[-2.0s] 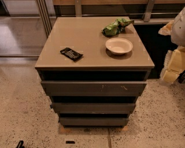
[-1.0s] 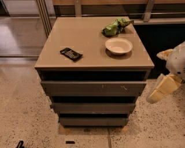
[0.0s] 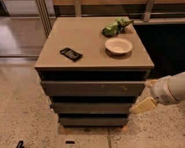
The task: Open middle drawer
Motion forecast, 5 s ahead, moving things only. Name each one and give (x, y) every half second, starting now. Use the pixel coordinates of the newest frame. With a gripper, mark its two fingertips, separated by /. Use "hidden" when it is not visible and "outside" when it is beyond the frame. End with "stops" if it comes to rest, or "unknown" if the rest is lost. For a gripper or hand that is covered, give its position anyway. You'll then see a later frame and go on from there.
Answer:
robot gripper: (131, 111)/(145, 83) (132, 103)/(139, 90) (135, 97)/(136, 95) (133, 107)/(134, 105) (129, 116)/(130, 114) (127, 118)/(128, 117) (127, 117)/(128, 115) (126, 114)/(127, 113) (123, 109)/(124, 107) (121, 104)/(122, 103) (121, 101)/(122, 99)

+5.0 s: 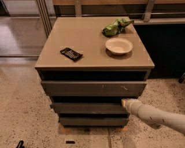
robot gripper: (121, 101)/(122, 99) (123, 101)/(124, 100) (123, 101)/(124, 100) (123, 101)/(124, 100) (123, 101)/(123, 100) (123, 102)/(124, 100) (125, 102)/(125, 101) (125, 101)/(126, 100) (126, 101)/(127, 100) (125, 101)/(126, 100) (123, 103)/(124, 102)

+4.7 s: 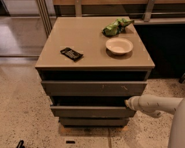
gray drawer: (94, 108) (94, 108) (94, 110) (93, 112) (93, 113) (94, 114) (93, 115) (93, 116) (93, 118) (93, 120) (93, 122)
robot gripper: (125, 102)/(125, 100) (123, 104)/(124, 102) (124, 108)/(124, 106) (125, 111)/(125, 109) (125, 112)/(125, 110) (122, 113)/(122, 112) (120, 115)/(120, 113) (119, 117)/(120, 115) (120, 120)/(120, 118) (120, 122)/(120, 120) (121, 125)/(121, 123)

